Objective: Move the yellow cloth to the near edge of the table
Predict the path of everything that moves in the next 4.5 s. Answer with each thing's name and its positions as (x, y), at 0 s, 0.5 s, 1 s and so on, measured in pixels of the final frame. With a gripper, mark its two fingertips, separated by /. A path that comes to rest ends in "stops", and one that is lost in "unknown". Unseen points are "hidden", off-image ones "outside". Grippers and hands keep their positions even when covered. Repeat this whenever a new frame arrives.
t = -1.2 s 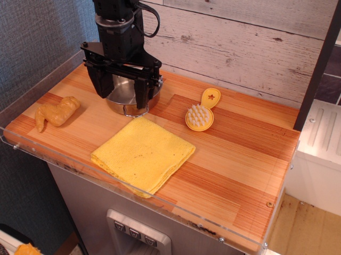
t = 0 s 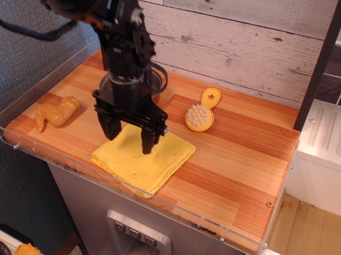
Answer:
yellow cloth: (143, 156) (143, 156) (147, 159) (165, 167) (214, 182) (232, 189) (228, 192) stops
black gripper: (111, 139)/(147, 154) (117, 148)/(151, 162) (124, 155)/(157, 170) (140, 161)/(175, 176) (188, 173)/(226, 189) (205, 181)/(246, 195) (206, 169)/(251, 185) (185, 138)/(231, 154) (160, 114)/(205, 131) (138, 105)/(181, 121)

